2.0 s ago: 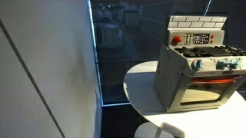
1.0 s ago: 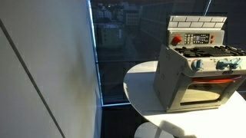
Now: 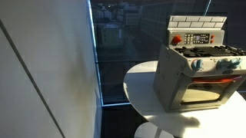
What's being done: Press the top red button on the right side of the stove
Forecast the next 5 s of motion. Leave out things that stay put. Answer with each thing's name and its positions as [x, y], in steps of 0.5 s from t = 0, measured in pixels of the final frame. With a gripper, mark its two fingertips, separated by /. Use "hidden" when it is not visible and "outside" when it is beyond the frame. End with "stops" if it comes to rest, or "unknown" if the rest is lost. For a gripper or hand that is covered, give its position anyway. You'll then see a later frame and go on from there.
black robot gripper: outside outside outside outside outside [236, 30]/[244, 32] [230, 32]/[244, 34] [225, 33]/[244, 35] [222, 34]/[241, 36] [219, 35]/[239, 37] [218, 36]/[237, 38]

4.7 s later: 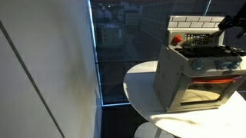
black robot gripper: [218, 36]/[238, 38] [218, 36]/[237, 38] [217, 37]/[237, 39] [216, 38]/[235, 39] [216, 38]/[235, 39] [215, 38]/[234, 39] [214, 38]/[233, 39] [214, 38]/[233, 39] [214, 38]/[233, 39] [217, 38]/[236, 40] [228, 38]/[242, 40]

